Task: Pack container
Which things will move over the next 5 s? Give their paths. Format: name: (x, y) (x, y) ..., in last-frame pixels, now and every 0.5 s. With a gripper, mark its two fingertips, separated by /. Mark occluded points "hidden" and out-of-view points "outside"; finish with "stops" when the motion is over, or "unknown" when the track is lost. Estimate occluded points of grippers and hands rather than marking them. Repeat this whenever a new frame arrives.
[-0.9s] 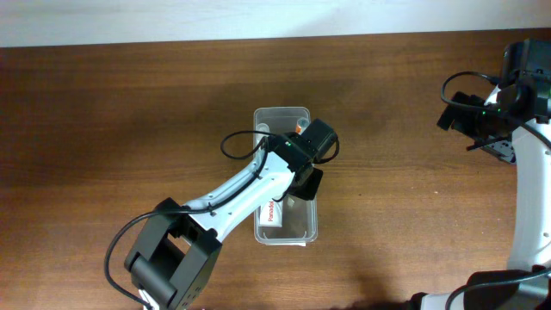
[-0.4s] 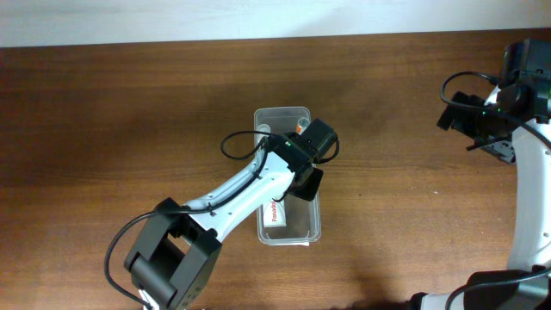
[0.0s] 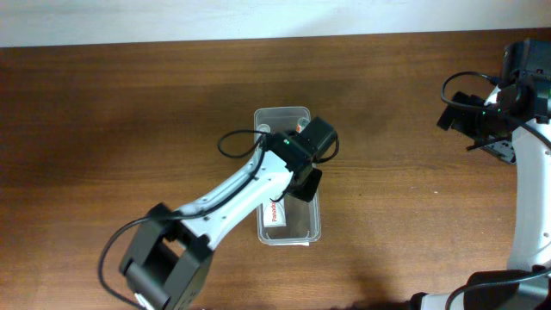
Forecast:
robot's left gripper: (288, 184)/(307, 191) (196, 117)/(242, 118) (140, 138)/(193, 132) (132, 140)/(186, 133) (120, 181)/(167, 166) (135, 223)/(177, 209) stops
robot's right gripper: (445, 123)/(488, 146) (445, 123)/(488, 146) (445, 123)/(488, 146) (445, 123)/(488, 146) (445, 123)/(487, 147) (445, 123)/(487, 147) (445, 123)/(487, 147) (445, 123)/(487, 147) (441, 123)/(484, 146) (451, 122)/(511, 136) (426, 185)/(474, 199)

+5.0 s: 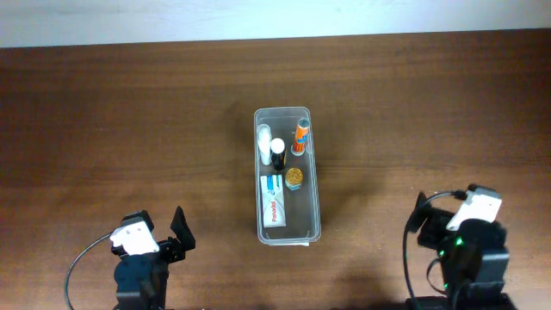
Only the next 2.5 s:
robot's right gripper: (422, 192)/(470, 206) (408, 217)/(450, 229) (404, 220)/(446, 232) stops

